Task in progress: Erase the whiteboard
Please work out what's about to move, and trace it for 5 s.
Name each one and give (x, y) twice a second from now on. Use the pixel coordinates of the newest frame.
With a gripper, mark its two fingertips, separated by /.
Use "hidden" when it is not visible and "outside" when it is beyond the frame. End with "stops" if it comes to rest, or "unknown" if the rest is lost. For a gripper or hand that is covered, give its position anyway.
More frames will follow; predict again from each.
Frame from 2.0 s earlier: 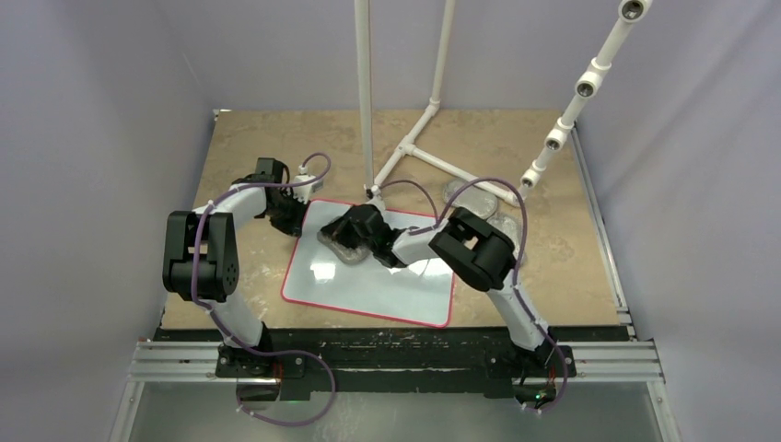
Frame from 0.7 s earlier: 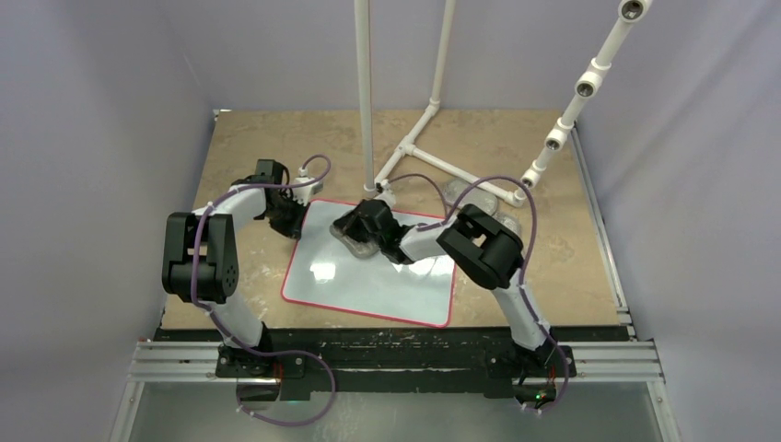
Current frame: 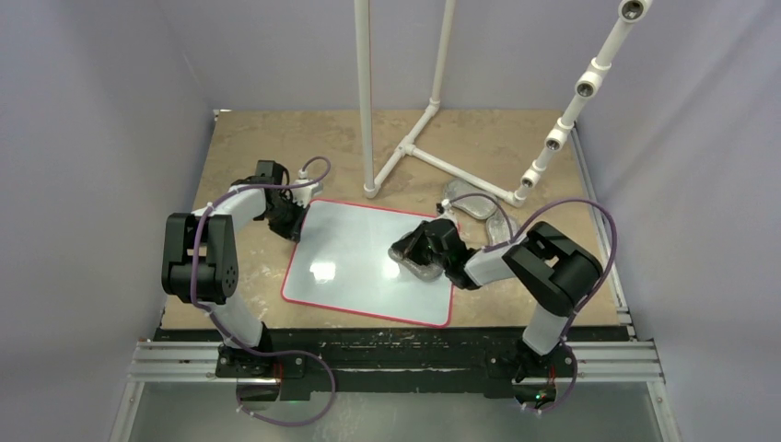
grey eraser pad: (416, 260) (374, 277) (399, 247) (425, 216) (432, 199) hidden hidden hidden hidden hidden hidden
robot's left gripper: (297, 240)/(298, 241) (297, 241)/(298, 242) (296, 242)/(297, 243) (296, 244)/(297, 244) (293, 249)/(295, 250) (291, 251)/(294, 253) (290, 240)/(299, 250) (285, 270)/(290, 284) (279, 292)/(283, 307) (269, 281)/(276, 295) (254, 249)/(265, 258)
robot's right gripper: (394, 248)/(394, 248) (350, 283)/(350, 283) (409, 249)/(409, 249) (413, 199)/(413, 199) (410, 186)/(410, 186) (419, 196)/(432, 201) (421, 192)/(448, 198) (420, 206)/(447, 211) (420, 215)/(444, 220) (397, 220)/(422, 224) (362, 243)/(386, 244)

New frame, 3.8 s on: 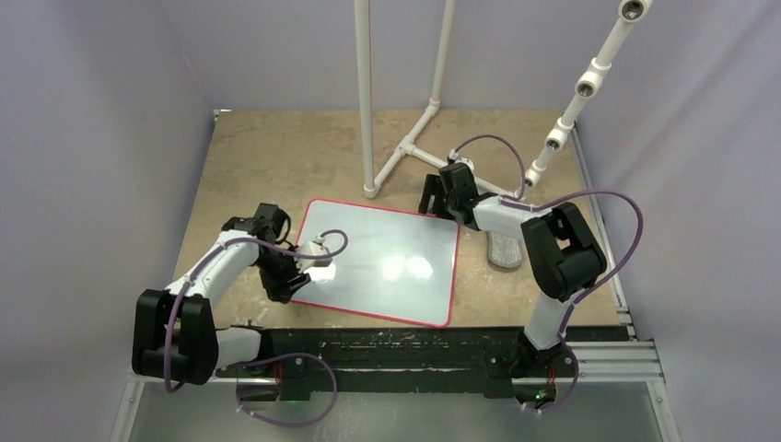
red-framed whiteboard: (375, 261) (369, 260) (363, 258) (357, 257) (351, 255) (345, 254) (339, 252) (333, 251) (327, 249) (321, 248) (316, 247)
robot's left gripper: (284, 285)/(288, 300) (276, 286)/(280, 302) (261, 264)/(271, 275) (250, 239)/(262, 247) (272, 259)/(282, 269) (254, 248)/(266, 258) (239, 229)/(252, 236) (240, 239)/(253, 245) (243, 244)/(255, 251) (242, 244)/(255, 251) (242, 249)/(253, 257)
robot's right gripper: (421, 207)/(446, 212) (405, 221)/(430, 225) (375, 233)/(399, 235) (385, 224)/(410, 226) (392, 219)/(415, 219) (365, 232)/(387, 231) (365, 239)/(388, 238) (436, 187)/(448, 190) (423, 209)/(426, 210) (382, 230)/(396, 233) (368, 271)/(387, 269)

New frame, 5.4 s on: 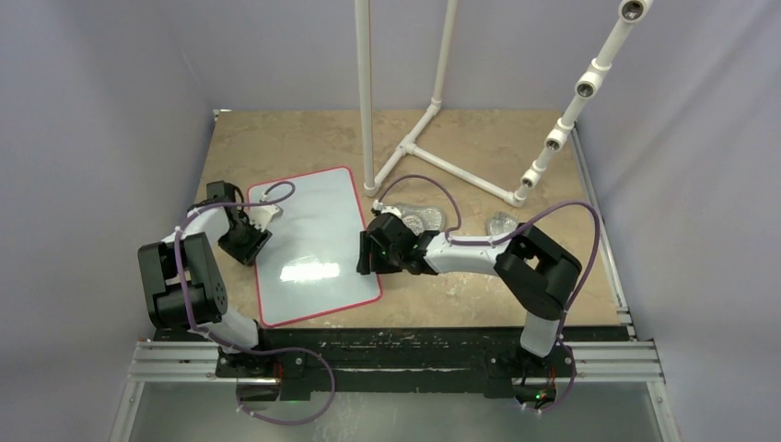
grey eraser pad: (415, 220) (414, 222) (414, 225) (413, 227) (412, 229) (411, 232) (411, 234) (410, 236) (409, 239) stops
robot's left gripper: (241, 255)/(252, 263) (223, 253)/(234, 261) (225, 256)/(236, 263) (228, 257)/(239, 264) (232, 258)/(241, 267) (233, 249)/(237, 252) (236, 255)/(237, 256) (245, 254)/(247, 255) (249, 252)/(251, 253) stops
robot's right gripper: (358, 270)/(376, 268) (357, 265)/(376, 263) (344, 232)/(364, 229) (342, 238)/(361, 235) (329, 222)/(347, 223) (344, 231)/(364, 231) (344, 232)/(365, 231) (343, 236)/(363, 234) (341, 236)/(361, 235) (341, 238)/(361, 239) (338, 227)/(358, 228)

